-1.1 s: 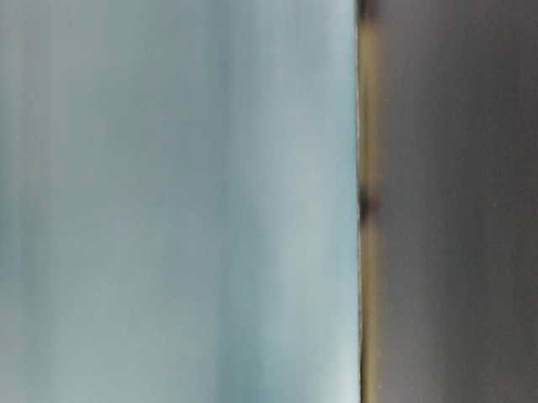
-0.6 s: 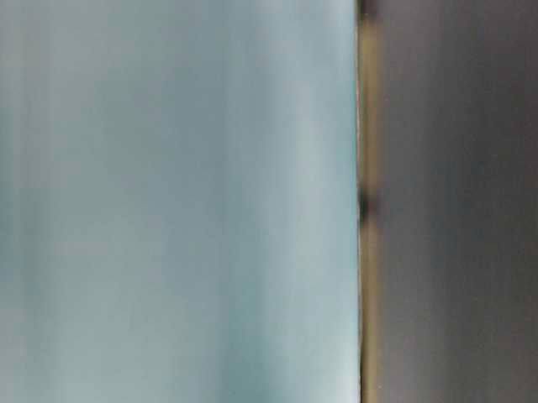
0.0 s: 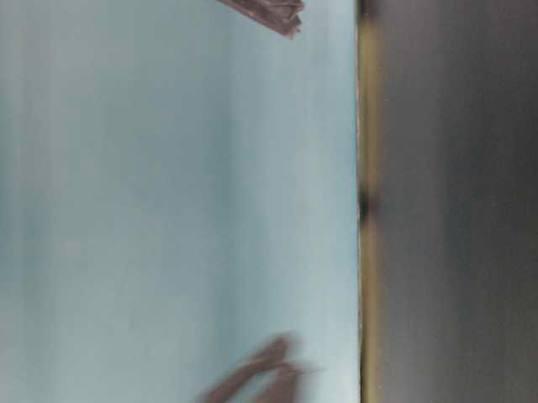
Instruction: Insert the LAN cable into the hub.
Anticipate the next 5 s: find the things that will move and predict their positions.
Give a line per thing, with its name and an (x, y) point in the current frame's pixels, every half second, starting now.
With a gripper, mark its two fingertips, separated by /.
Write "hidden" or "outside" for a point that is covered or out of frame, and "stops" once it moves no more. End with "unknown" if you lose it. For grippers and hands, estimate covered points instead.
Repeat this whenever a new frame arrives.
grey USB hub: hidden hidden hidden hidden hidden (483, 345) (448, 351) (437, 344) (432, 332) (428, 323) (428, 322)
left gripper: (290, 338)/(309, 369) (451, 325)/(498, 357) (522, 344)/(531, 371) (536, 332)/(536, 352) (523, 340)/(531, 354) (458, 363)/(496, 377) (430, 370)/(464, 385) (419, 361)/(453, 375) (413, 347)/(447, 361) (408, 336)/(443, 350) (408, 335)/(444, 349)
right gripper: (294, 34)/(303, 7) (297, 55)/(310, 24) (303, 82)/(316, 56) (310, 85)/(321, 63) (343, 91)/(361, 70) (459, 121)/(496, 105) (524, 147)/(531, 126) (510, 161)/(515, 141) (476, 171)/(485, 156) (449, 180)/(462, 168) (453, 188)/(467, 175)

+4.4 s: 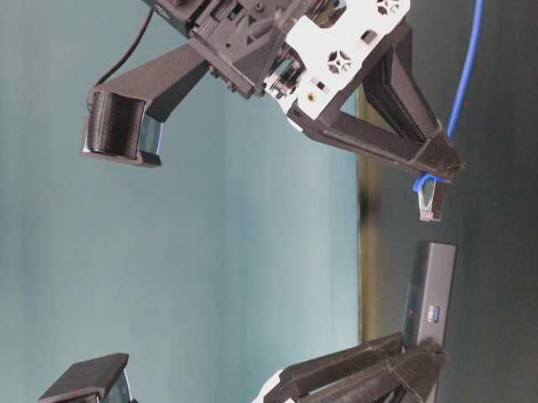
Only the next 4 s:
grey USB hub: (428, 323) (428, 323) (429, 322) (429, 321) (433, 319) (443, 316) (452, 311) (460, 312) (460, 317)
blue LAN cable: (455, 116) (459, 120) (464, 124) (469, 126) (479, 125) (494, 123) (509, 130) (515, 137) (503, 130)
left gripper: (408, 336)/(443, 350) (408, 335)/(444, 349) (409, 334)/(444, 348) (410, 332)/(445, 345) (414, 327)/(449, 341) (423, 322)/(459, 337) (432, 314)/(466, 328) (440, 312)/(475, 327) (441, 318)/(475, 332)
right gripper: (448, 179)/(461, 167) (452, 186)/(466, 174) (456, 194)/(470, 181) (461, 197)/(475, 184) (470, 198)/(483, 185) (481, 202)/(493, 190) (494, 207)/(507, 193) (501, 210)/(516, 197) (493, 204)/(512, 195)

